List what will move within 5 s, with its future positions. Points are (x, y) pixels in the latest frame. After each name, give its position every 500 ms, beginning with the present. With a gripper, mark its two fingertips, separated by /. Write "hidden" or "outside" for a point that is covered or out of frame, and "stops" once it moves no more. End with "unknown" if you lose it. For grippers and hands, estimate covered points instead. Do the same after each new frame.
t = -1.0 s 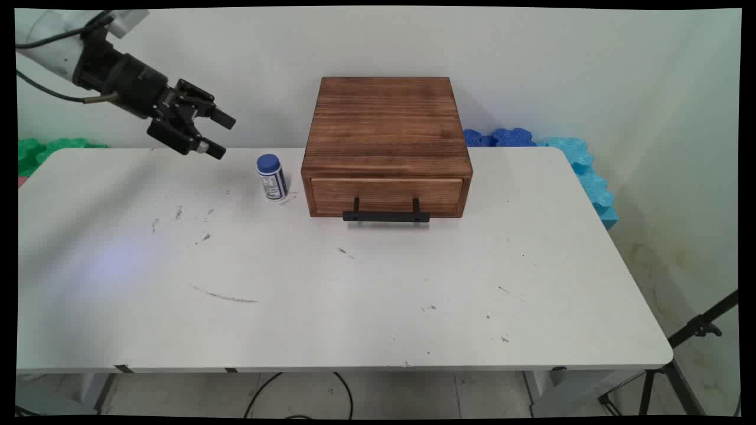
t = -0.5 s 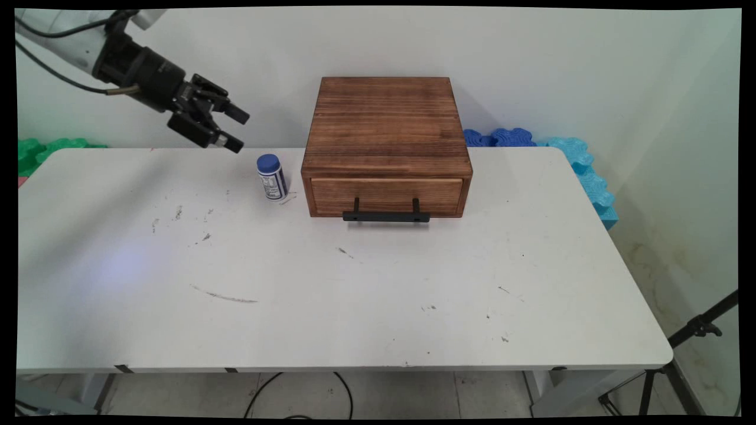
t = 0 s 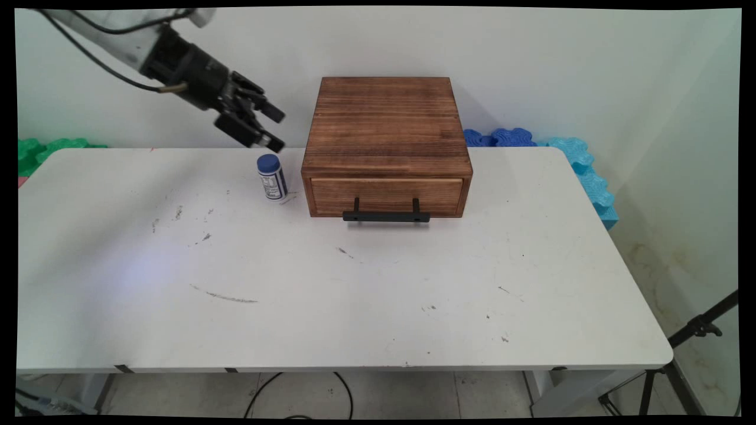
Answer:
wooden drawer with black handle: (386, 168) (386, 168) (386, 168) (386, 168) (386, 168) (386, 168) (386, 168) (387, 178) (387, 192) (388, 205) (388, 216)
black robot gripper: (282, 117)/(281, 148) (324, 140)/(325, 174) (358, 170)/(358, 209) (377, 186)/(379, 226) (390, 199)/(393, 238) (394, 206)/(397, 244) (394, 212)/(397, 250) (390, 227)/(393, 267) (387, 244)/(388, 287) (385, 262)/(387, 309) (389, 281)/(392, 331)

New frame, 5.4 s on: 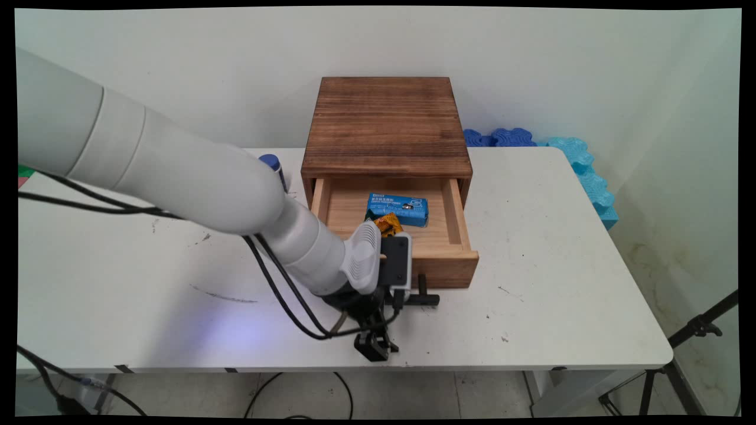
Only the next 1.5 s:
wooden drawer with black handle: (389, 226) (390, 233) (390, 239) (390, 243)
small blue box: (397, 210) (397, 218) (397, 224) (397, 227)
orange snack packet: (383, 228) (383, 237) (383, 243) (383, 247)
black robot gripper: (392, 296)/(396, 349) (397, 308)/(401, 364) (398, 316)/(403, 373) (397, 321)/(400, 379)

